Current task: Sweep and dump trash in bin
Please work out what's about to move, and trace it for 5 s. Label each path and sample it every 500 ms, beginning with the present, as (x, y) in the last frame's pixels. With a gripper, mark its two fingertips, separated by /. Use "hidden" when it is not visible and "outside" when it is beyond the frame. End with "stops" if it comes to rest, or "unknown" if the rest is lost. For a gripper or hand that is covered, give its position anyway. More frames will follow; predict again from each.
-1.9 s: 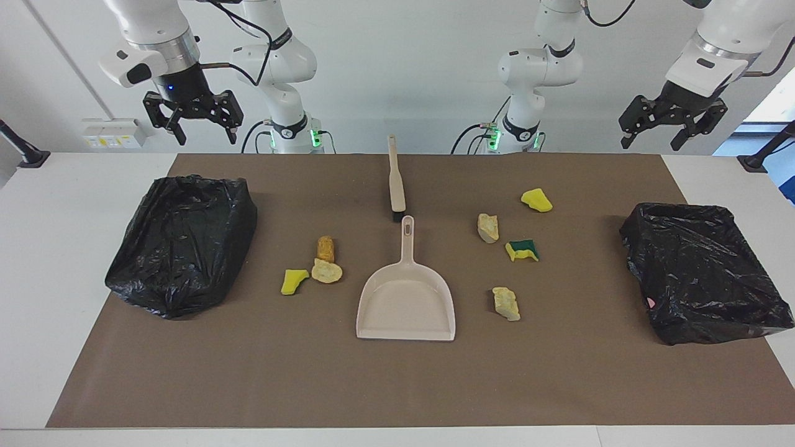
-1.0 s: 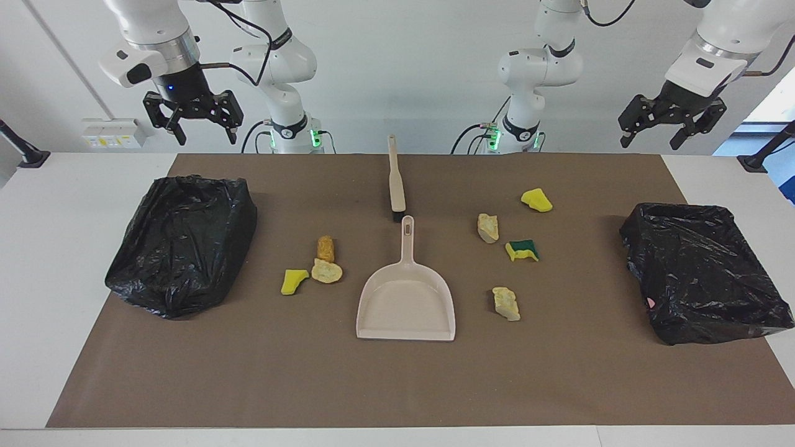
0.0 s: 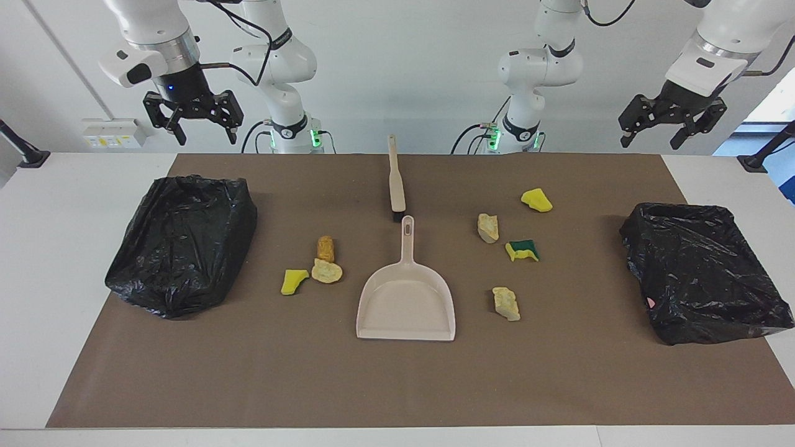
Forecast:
robot's left gripper: (627, 144)/(674, 145) (616, 142)/(662, 145) (602, 139)/(647, 143) (554, 134)/(597, 139) (493, 144)/(532, 148) (439, 155)/(473, 158) (399, 164)/(430, 166) (386, 164)/(415, 167) (379, 156)/(408, 158) (382, 158)/(406, 160) (390, 161)/(398, 162)
robot's right gripper: (185, 142)/(232, 141) (185, 142)/(232, 141) (185, 142)/(232, 141) (185, 142)/(232, 141) (185, 142)/(232, 141) (185, 142)/(232, 141) (185, 142)/(232, 141) (185, 142)/(232, 141) (185, 142)/(232, 141) (188, 143)/(235, 141) (217, 169)/(261, 164)

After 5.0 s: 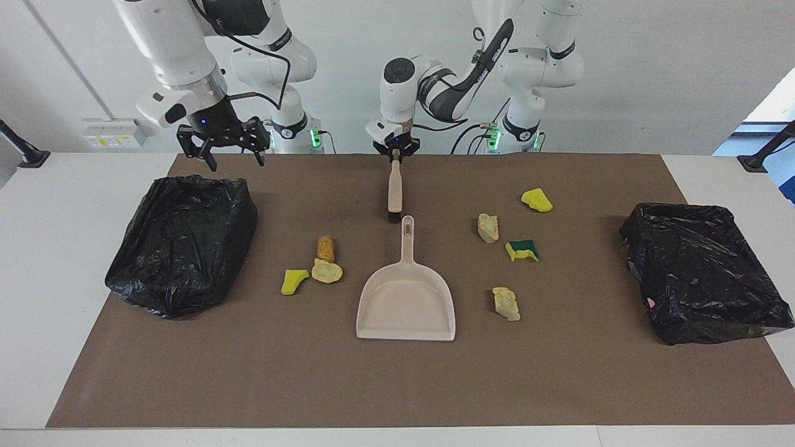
beige dustpan: (406, 296) (406, 296) (406, 296) (406, 296) (406, 296) (406, 296) (398, 295) (399, 279) (395, 252) (395, 236) (399, 232)
beige hand brush: (395, 184) (423, 185) (466, 182) (520, 186) (551, 183) (559, 173) (551, 178) (532, 191) (520, 209) (509, 216) (509, 216)
yellow sponge piece: (537, 200) (537, 200) (537, 200) (537, 200) (537, 200) (537, 200) (536, 200) (530, 211) (516, 230) (497, 239) (489, 241)
green and yellow sponge piece: (522, 251) (522, 251) (522, 251) (522, 251) (522, 251) (522, 251) (522, 251) (522, 251) (513, 258) (500, 265) (494, 267)
robot's left gripper: (390, 161)/(398, 162) (409, 162)/(417, 162) (456, 155)/(465, 154) (502, 163)/(511, 160) (529, 162)/(537, 157) (536, 153)/(542, 148) (521, 163)/(527, 157) (505, 179)/(511, 173) (495, 194)/(502, 189) stops
robot's right gripper: (216, 168)/(260, 163) (252, 197)/(294, 193) (322, 231)/(360, 230) (368, 246)/(405, 248) (384, 250)/(418, 253) (391, 247)/(415, 249) (397, 247)/(409, 247) (391, 229)/(403, 229) (365, 197)/(378, 193) (347, 213)/(355, 205) (349, 219)/(353, 209)

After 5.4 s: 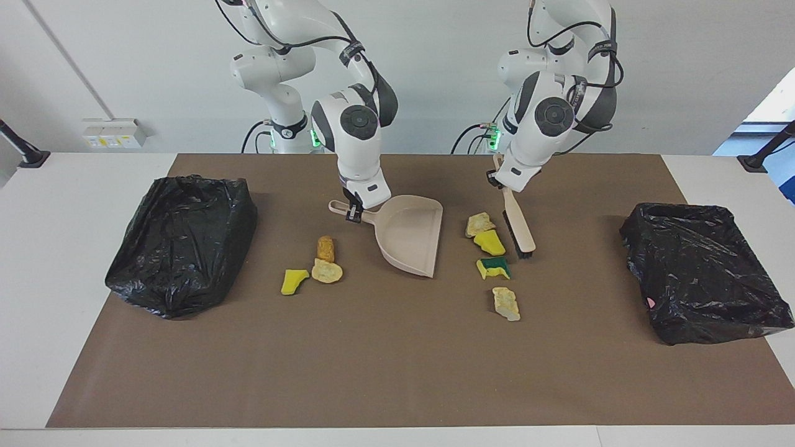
beige dustpan: (402, 231) (411, 226) (412, 226) (412, 227) (411, 227) (411, 227) (411, 228) (410, 229) (420, 241) (428, 246) (429, 243)
beige hand brush: (514, 214) (512, 211) (503, 211) (485, 211) (462, 210) (444, 207) (457, 217) (493, 241) (530, 269) (535, 273) (518, 261)
yellow sponge piece: (489, 242) (489, 242) (489, 242) (474, 243) (443, 243) (407, 243) (407, 243) (407, 245) (415, 256) (421, 260) (421, 256)
pale bread chunk: (479, 225) (479, 225) (479, 225) (467, 224) (440, 221) (406, 218) (406, 218) (406, 219) (415, 231) (424, 235) (425, 232)
robot's left gripper: (500, 187)/(508, 185) (497, 188)/(505, 186) (488, 189)/(496, 187) (470, 188)/(479, 187) (454, 185)/(462, 185) (437, 181)/(445, 182) (443, 184)/(451, 184) (482, 212)/(491, 213) (532, 240)/(542, 242) (535, 248)/(544, 250) (521, 234)/(530, 236)
robot's right gripper: (357, 221)/(360, 212) (366, 218)/(369, 208) (368, 218)/(371, 208) (368, 218)/(371, 208) (367, 218)/(370, 209) (367, 218)/(370, 209) (367, 218)/(370, 209) (366, 218)/(370, 209) (373, 229)/(377, 219) (382, 233)/(387, 224) (385, 230)/(390, 221)

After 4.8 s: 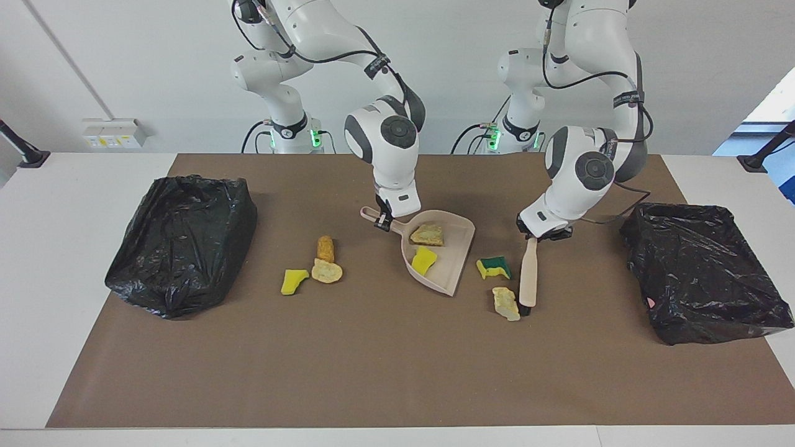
beige dustpan: (431, 246) (424, 236) (419, 228) stops
beige hand brush: (529, 268) (494, 248) (462, 237) (465, 232) (499, 249) (529, 279) (520, 291) (491, 277) (474, 251) (457, 236) (461, 229)
yellow sponge piece: (424, 260) (416, 250) (409, 240) stops
green and yellow sponge piece: (493, 267) (472, 252) (427, 230) stops
pale bread chunk: (427, 235) (420, 226) (413, 217) stops
bread chunk with golden crust: (506, 303) (481, 299) (481, 298) (481, 298) (481, 298) (481, 298) (478, 296) (468, 288) (448, 270) (430, 258) (427, 257)
robot's left gripper: (527, 238)/(536, 240) (497, 224)/(505, 226) (463, 209)/(471, 212) (462, 200)/(470, 203) (499, 218)/(508, 221) (538, 253)/(547, 256) (524, 267)/(533, 271) (500, 250)/(508, 254) (484, 223)/(492, 227) (466, 210)/(474, 214) (465, 202)/(474, 205)
robot's right gripper: (386, 230)/(390, 221) (378, 222)/(383, 213) (375, 210)/(380, 202) stops

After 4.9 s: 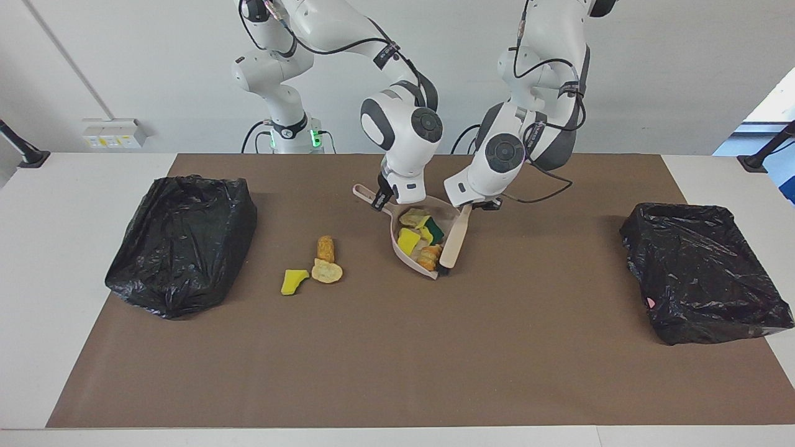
beige dustpan: (420, 230) (412, 231) (368, 228) (307, 224) (220, 212) (147, 208) (124, 211) (125, 216) (128, 217) (121, 209) (118, 206)
beige hand brush: (458, 231) (473, 221) (468, 211) (449, 193) (443, 180) (439, 178) stops
yellow sponge piece: (409, 241) (398, 242) (352, 241) (289, 239) (201, 228) (124, 223) (111, 226) (138, 233) (148, 235) (141, 227) (151, 226)
green and yellow sponge piece: (430, 231) (423, 232) (381, 229) (321, 223) (239, 207) (168, 205) (160, 213) (198, 228) (208, 232) stops
pale bread chunk: (414, 219) (406, 219) (364, 214) (304, 209) (219, 197) (146, 194) (138, 199) (179, 214) (211, 205) stops
bread chunk with golden crust: (429, 257) (421, 259) (375, 259) (311, 257) (225, 243) (150, 237) (138, 245) (169, 260) (181, 263) stops
robot's left gripper: (464, 203)/(473, 207) (471, 191)/(480, 192) (461, 188)/(470, 188) (441, 170)/(449, 170) (433, 157)/(441, 156) (430, 155)/(438, 155) (428, 157)/(440, 156) (415, 159)/(444, 160) (444, 183)/(476, 184) (526, 174)/(567, 177) (601, 150)/(645, 152)
robot's right gripper: (376, 209)/(381, 201) (368, 209)/(374, 201) (322, 203)/(329, 194) (253, 199)/(262, 189) (159, 189)/(169, 179) (78, 182)/(90, 172) (53, 180)/(64, 170) (63, 186)/(73, 176) (64, 187)/(74, 176) (54, 174)/(64, 163) (54, 171)/(63, 160)

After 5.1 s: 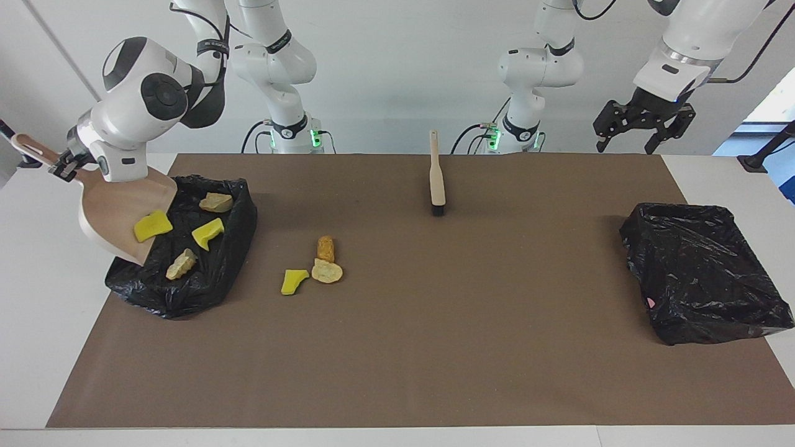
beige dustpan: (118, 206) (114, 198) (156, 193) (245, 215) (322, 236) (383, 257) (427, 274) (443, 288) stops
robot's right gripper: (53, 171)/(62, 159) (53, 162)/(61, 149) (94, 146)/(105, 137) (190, 168)/(203, 162) (302, 191)/(315, 188) (363, 202)/(376, 200) (416, 227)/(429, 226) (430, 242)/(442, 241) (428, 242)/(449, 241) (414, 237)/(450, 233) (405, 186)/(440, 182)

